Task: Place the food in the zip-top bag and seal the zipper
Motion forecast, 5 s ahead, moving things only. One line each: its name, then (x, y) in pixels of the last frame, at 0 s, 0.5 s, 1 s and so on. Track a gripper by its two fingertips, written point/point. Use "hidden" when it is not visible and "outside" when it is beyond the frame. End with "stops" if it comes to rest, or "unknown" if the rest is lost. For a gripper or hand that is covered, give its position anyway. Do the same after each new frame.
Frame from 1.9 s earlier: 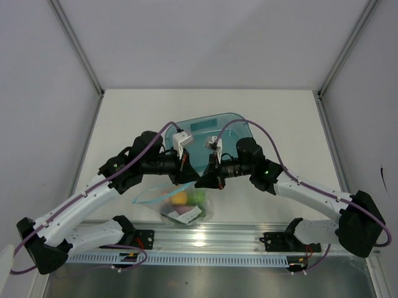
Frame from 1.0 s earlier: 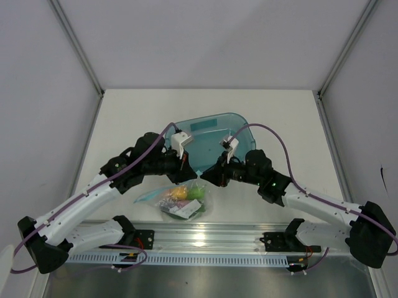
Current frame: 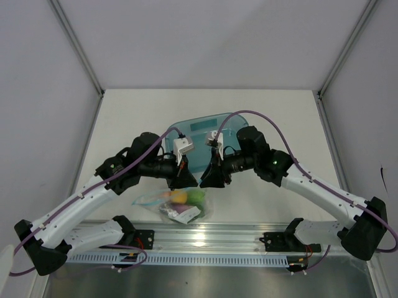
robot's left gripper: (197, 184)/(197, 184) (197, 185)/(197, 185) (195, 178)/(195, 178) (194, 179)/(194, 179) (195, 181)/(195, 181) (196, 183)/(196, 183) (195, 183)/(195, 183) (193, 175)/(193, 175) (193, 173)/(193, 173) (190, 177)/(190, 177) (192, 180)/(192, 180)
robot's right gripper: (200, 185)/(200, 180) (198, 185)/(198, 185) (196, 176)/(196, 176) (199, 159)/(199, 159) (201, 176)/(205, 169) (198, 187)/(198, 181) (193, 186)/(193, 186) (193, 175)/(193, 175) (194, 170)/(194, 170) (197, 165)/(197, 165) (198, 178)/(202, 170)

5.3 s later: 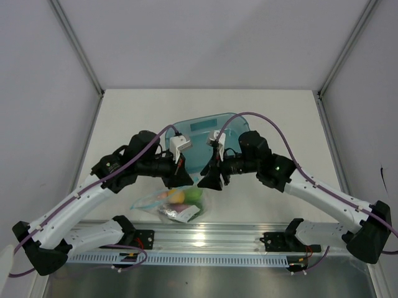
clear zip-top bag of toy food: (176, 202) (177, 203) (177, 205) (177, 201) (177, 196) (178, 194) (180, 198) (179, 202) (179, 203) (179, 202) (184, 197)
robot's left gripper: (193, 182)/(193, 182) (193, 184)/(193, 184) (193, 184)/(193, 184) (193, 178)/(193, 178) (193, 171)/(193, 171) (191, 175)/(191, 175) (192, 180)/(192, 180) (194, 184)/(194, 184) (195, 185)/(195, 185) (193, 183)/(193, 183) (193, 175)/(193, 175)
robot's right gripper: (198, 185)/(200, 174) (194, 188)/(194, 188) (192, 189)/(192, 189) (191, 181)/(191, 181) (193, 169)/(193, 169) (200, 160)/(200, 160) (204, 175)/(207, 169) (197, 180)/(198, 171) (197, 184)/(197, 183) (194, 182)/(194, 182) (198, 167)/(198, 167)

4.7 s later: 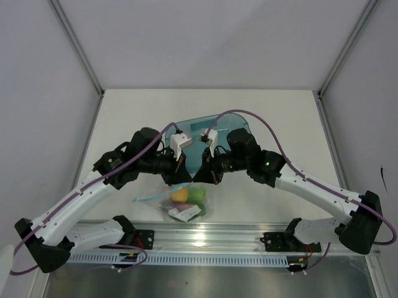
clear zip-top bag of toy food: (179, 201) (186, 195) (195, 188) (208, 185) (214, 184) (217, 184) (212, 184) (257, 164) (282, 165) (292, 159) (296, 155)
robot's left gripper: (192, 180)/(192, 180) (194, 175)/(194, 175) (193, 177)/(193, 177) (191, 179)/(191, 179) (187, 181)/(187, 181) (188, 180)/(188, 180) (172, 167)/(187, 181) (167, 163)/(183, 177) (171, 164)/(186, 178) (176, 167)/(190, 181) (180, 170)/(193, 185)
robot's right gripper: (193, 178)/(193, 178) (201, 163)/(201, 163) (213, 157)/(213, 157) (233, 155)/(233, 155) (246, 156)/(246, 156) (248, 158)/(248, 158) (236, 157)/(236, 157) (273, 138)/(273, 138) (313, 153)/(313, 153) (322, 146)/(323, 148) (316, 131)/(328, 148)

